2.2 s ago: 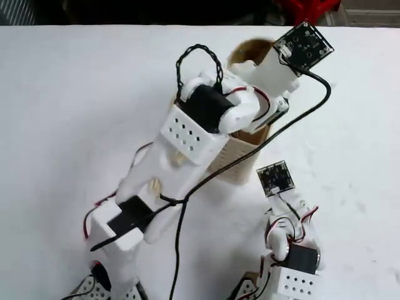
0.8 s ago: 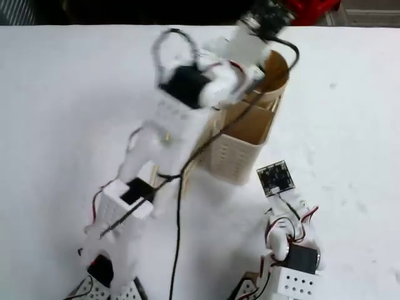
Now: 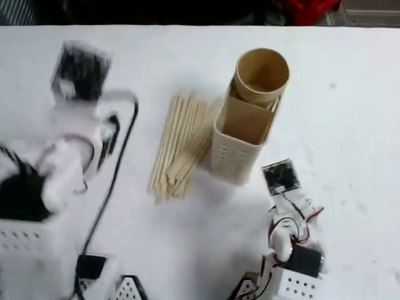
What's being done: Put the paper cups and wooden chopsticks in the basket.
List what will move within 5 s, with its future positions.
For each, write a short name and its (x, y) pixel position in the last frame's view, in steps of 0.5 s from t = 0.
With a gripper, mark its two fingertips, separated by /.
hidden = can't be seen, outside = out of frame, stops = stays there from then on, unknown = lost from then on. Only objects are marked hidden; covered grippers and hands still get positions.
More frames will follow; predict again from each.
beige perforated basket: (245, 128) (245, 128) (245, 128) (245, 128) (251, 129) (277, 117) (292, 102) stops
stack of brown paper cups: (261, 78) (261, 78) (261, 78) (261, 78) (263, 79) (269, 65) (294, 52) (295, 56) stops
left gripper: (78, 113)/(95, 117) (91, 176)/(101, 179) stops
right gripper: (281, 206)/(288, 204) (298, 182)/(309, 181) (278, 153)/(296, 152) (258, 124)/(283, 124) (269, 126)/(276, 127) (296, 99)/(303, 99) (311, 94)/(318, 96) (316, 92)/(334, 94) (244, 119)/(259, 114) (222, 130)/(238, 125) (201, 141)/(217, 137)

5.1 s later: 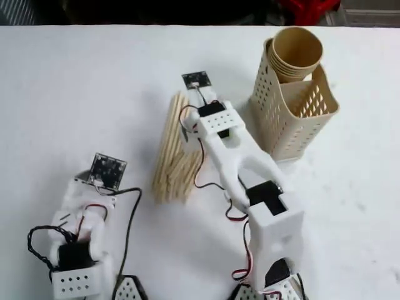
wooden chopstick: (204, 154) (204, 154) (204, 154) (204, 154) (204, 154) (204, 156) (204, 157) (205, 157) (210, 159) (218, 141) (246, 113)
right gripper: (196, 144)/(213, 139) (198, 146)/(213, 141) (201, 146)/(215, 142) (205, 149)/(218, 146) (204, 148)/(217, 146) (205, 149)/(217, 148) (205, 151)/(217, 150) (205, 153)/(215, 152) (210, 153)/(216, 154) (217, 137)/(222, 137) (245, 108)/(250, 108)

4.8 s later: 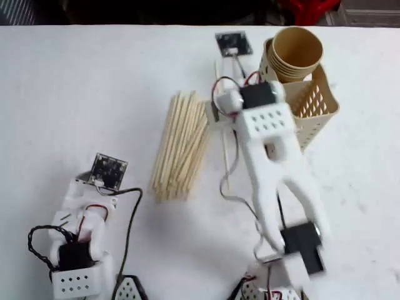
wooden chopstick: (222, 127) (283, 92) (331, 63) (325, 60) (320, 56) (311, 67) (287, 130) (263, 194) (248, 221) hidden (247, 195)
right gripper: (220, 124)/(225, 124) (283, 82)/(289, 83) (331, 48)/(338, 50) (325, 46)/(332, 47) (319, 43)/(326, 45) (308, 54)/(315, 55) (279, 117)/(285, 116) (250, 180)/(256, 177) (235, 207)/(240, 204) (232, 204)/(237, 201) (229, 159)/(234, 156)

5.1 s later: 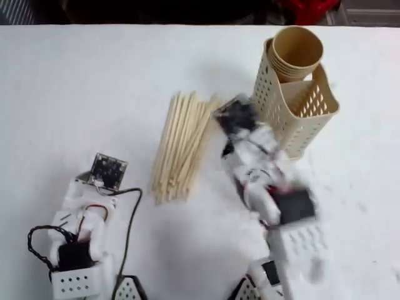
wooden chopstick: (247, 195) hidden hidden hidden (285, 101) stops
wooden chopstick: (194, 141) (194, 141) (194, 141) (194, 141) (194, 141) (194, 141) (196, 141) (198, 142) (204, 139) (218, 103) (289, 53)
right gripper: (228, 148)/(234, 145) (260, 109)/(269, 108) (291, 70)/(304, 71) (288, 66)/(303, 66) (234, 112)/(249, 110) (203, 141)/(218, 137) (200, 150)/(213, 147) (202, 149)/(211, 147) (204, 141)/(209, 140) (217, 112)/(223, 111) (288, 43)/(296, 43)

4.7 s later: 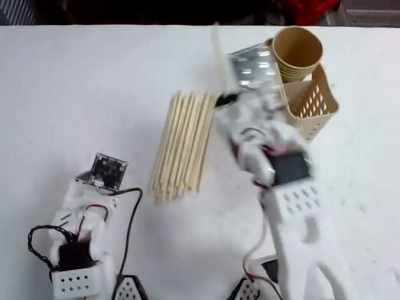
wooden chopstick: (225, 80) (312, 47) (315, 65) (299, 102) (289, 124) stops
wooden chopstick: (204, 143) (204, 143) (204, 143) (204, 143) (204, 143) (204, 143) (204, 143) (204, 143) (203, 143) (207, 142) (214, 143)
right gripper: (226, 95)/(232, 93) (311, 29)/(319, 31) (316, 47)/(325, 48) (308, 65)/(324, 65) (271, 95)/(291, 92) (208, 136)/(224, 129) (202, 148)/(217, 143) (204, 149)/(217, 145) (200, 147)/(214, 142) (204, 145)/(215, 141) (210, 144)/(217, 142)

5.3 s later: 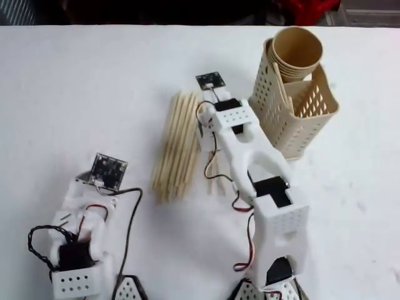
wooden chopstick: (214, 143) (225, 118) (273, 84) (320, 50) (300, 82) (288, 101) stops
right gripper: (210, 145)/(216, 143) (224, 124)/(230, 123) (271, 83)/(277, 83) (317, 43)/(324, 44) (306, 67)/(318, 67) (280, 94)/(295, 92) (234, 125)/(248, 119) (206, 147)/(220, 138) (205, 155)/(220, 146) (196, 151)/(209, 141) (202, 149)/(213, 141)

